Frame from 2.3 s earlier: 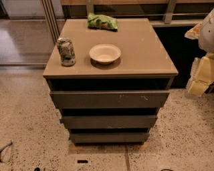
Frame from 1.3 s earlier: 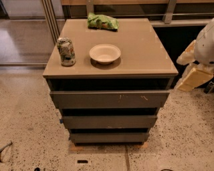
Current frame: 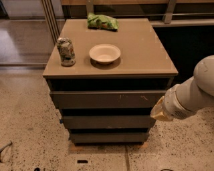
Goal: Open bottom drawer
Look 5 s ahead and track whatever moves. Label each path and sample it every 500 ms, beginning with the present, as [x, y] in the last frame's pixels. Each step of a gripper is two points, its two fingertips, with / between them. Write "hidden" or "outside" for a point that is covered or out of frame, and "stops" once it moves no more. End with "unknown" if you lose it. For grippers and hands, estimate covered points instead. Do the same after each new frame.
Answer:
robot gripper with yellow fingers: [151, 113]/[151, 116] [143, 131]/[143, 134] [132, 143]/[133, 145] [131, 147]/[131, 149] [130, 148]/[131, 150] [129, 150]/[130, 154] [131, 145]/[130, 161] [133, 139]/[131, 168] [133, 138]/[131, 168] [132, 138]/[130, 168] [131, 137]/[130, 167]

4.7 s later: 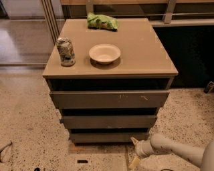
robot gripper with yellow fingers: [131, 138]/[130, 168] [130, 136]/[129, 167] [129, 134]/[128, 164] [127, 131]/[127, 160] [127, 129]/[126, 157] [126, 128]/[125, 154] [126, 129]/[124, 155] [125, 130]/[124, 156] [125, 131]/[124, 157] [125, 133]/[125, 159] [126, 135]/[125, 162]

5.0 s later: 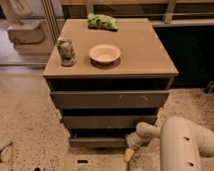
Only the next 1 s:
dark gray drawer: [109, 139] [109, 141] [110, 144]
robot gripper with yellow fingers: [126, 135]/[125, 162] [127, 138]/[127, 165] [128, 143]/[130, 169]

